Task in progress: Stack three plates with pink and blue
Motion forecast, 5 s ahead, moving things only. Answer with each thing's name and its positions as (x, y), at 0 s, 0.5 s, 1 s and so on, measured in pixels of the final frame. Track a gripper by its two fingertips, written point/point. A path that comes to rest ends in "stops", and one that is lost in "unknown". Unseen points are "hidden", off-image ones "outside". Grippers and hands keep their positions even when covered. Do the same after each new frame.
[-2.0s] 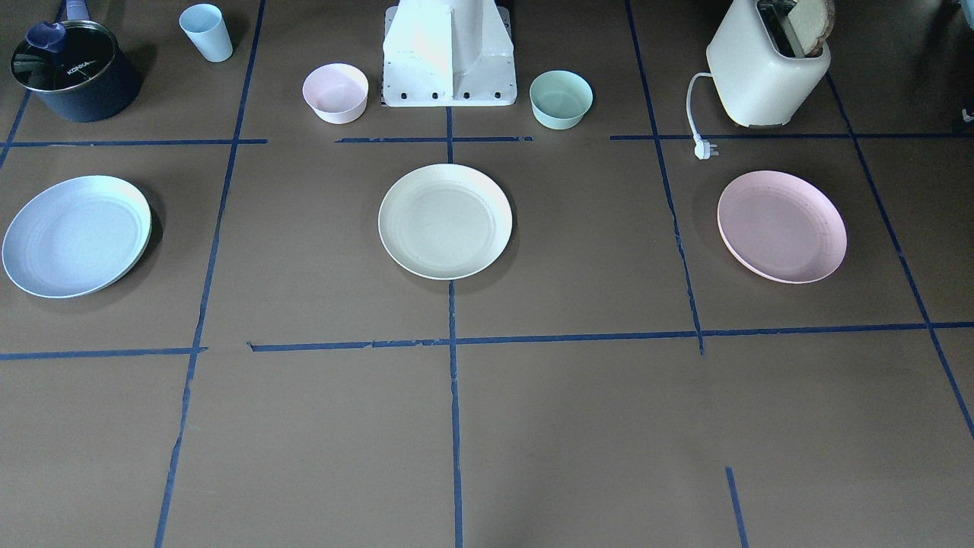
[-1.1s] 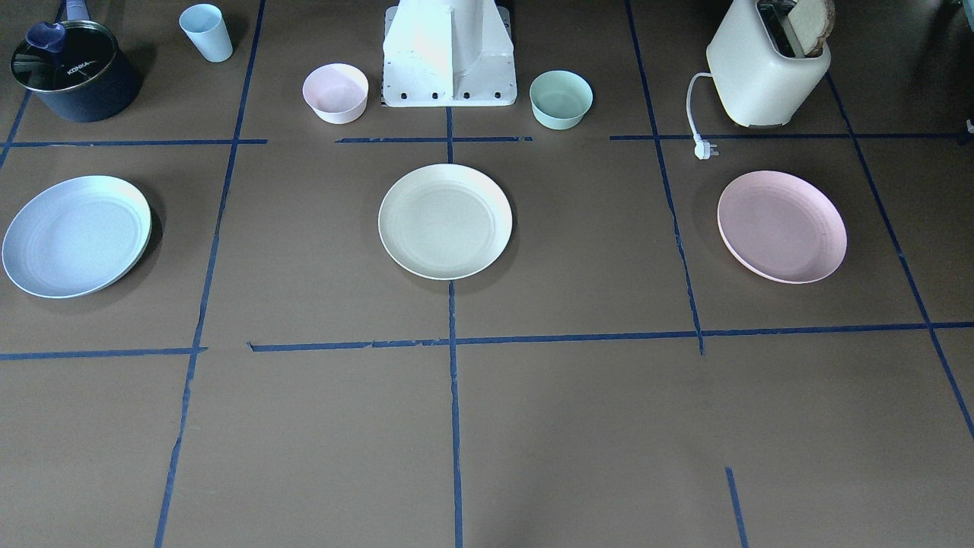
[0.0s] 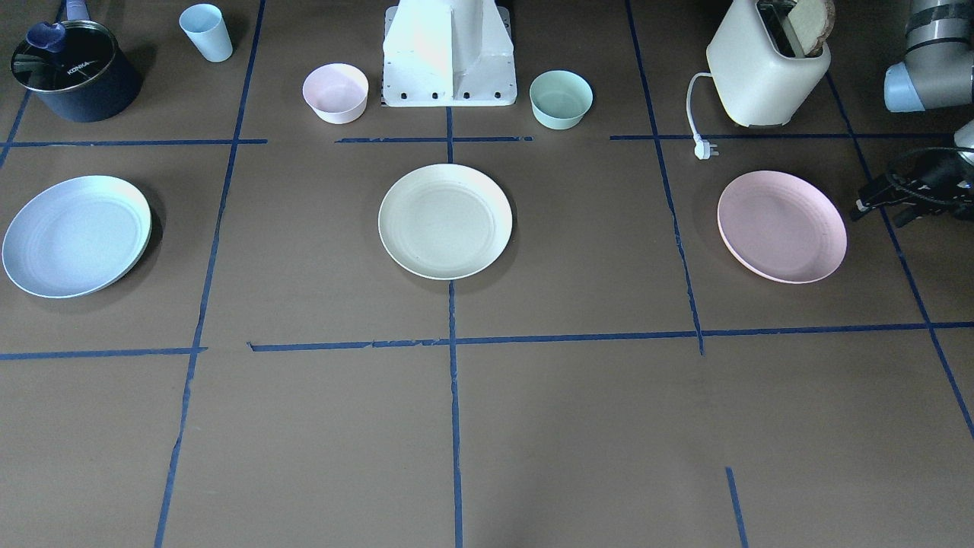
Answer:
pink plate: (781, 227) (770, 226) (759, 226) (711, 229) (617, 237) (529, 224) (449, 206) (444, 215) stops
robot's left gripper: (887, 227)/(846, 221) (842, 228)/(806, 223) (818, 227)/(812, 227) (780, 228)/(778, 228) (689, 233)/(687, 233) (551, 211)/(549, 211) (506, 195)/(504, 195) (500, 199)/(497, 199) (550, 212)/(518, 210) (747, 239)/(691, 227) (951, 193)/(896, 181)

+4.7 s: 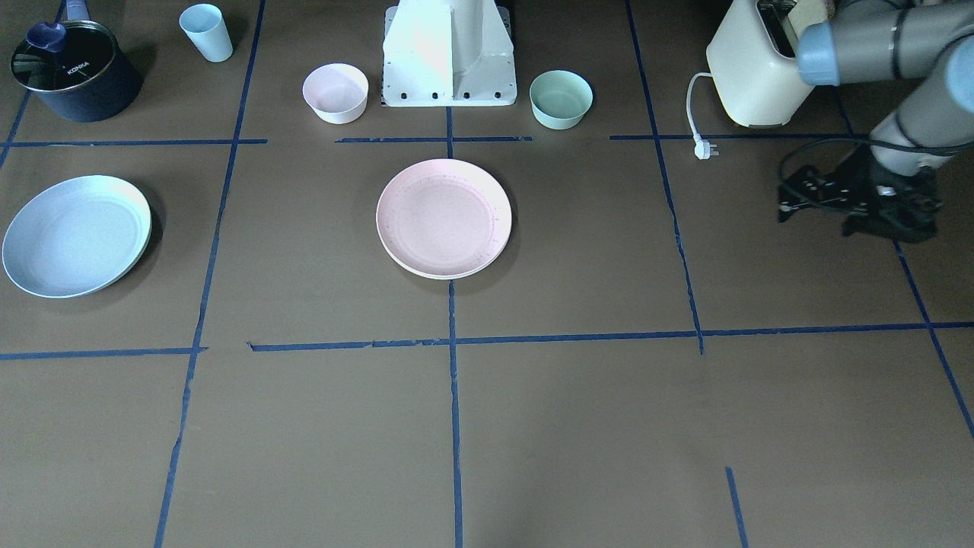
light blue plate: (76, 236) (76, 236) (76, 236) (80, 237) (85, 239) (91, 241) (168, 237) (288, 230) (388, 219) (439, 205) (441, 211)
robot's left gripper: (829, 235)/(772, 221) outside/(933, 156) outside/(962, 129) stops
robot's right gripper: outside outside outside (22, 261)/outside (30, 247)/(1, 250) (24, 246)/(21, 246) (68, 239)/(66, 239) (208, 228)/(206, 228) (335, 214)/(332, 214) (382, 197)/(380, 197) (375, 209)/(366, 209)

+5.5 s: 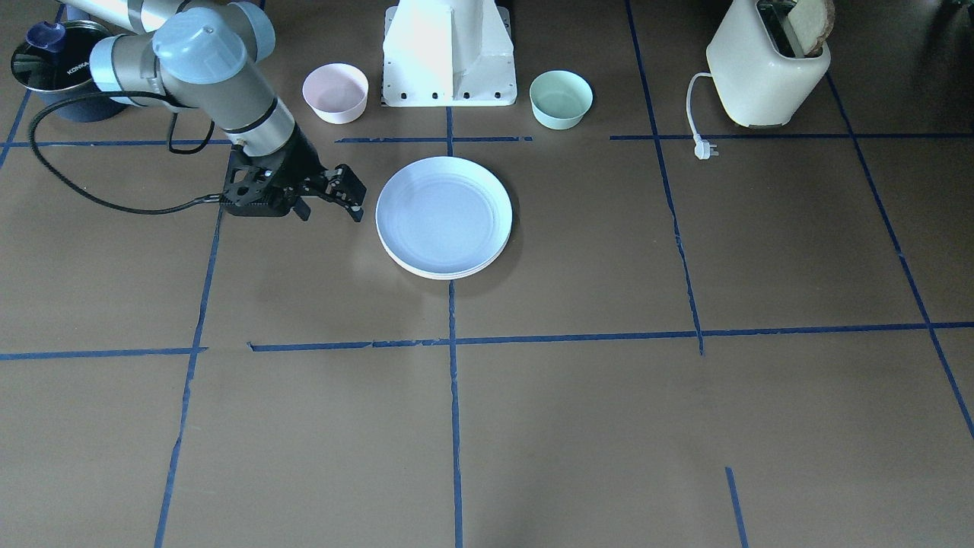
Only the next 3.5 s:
robot's left gripper: outside/(966, 134) outside/(968, 143) outside/(957, 151) outside/(958, 140) stops
robot's right gripper: (358, 220)/(311, 219) (162, 286)/(100, 291) outside outside outside outside stops

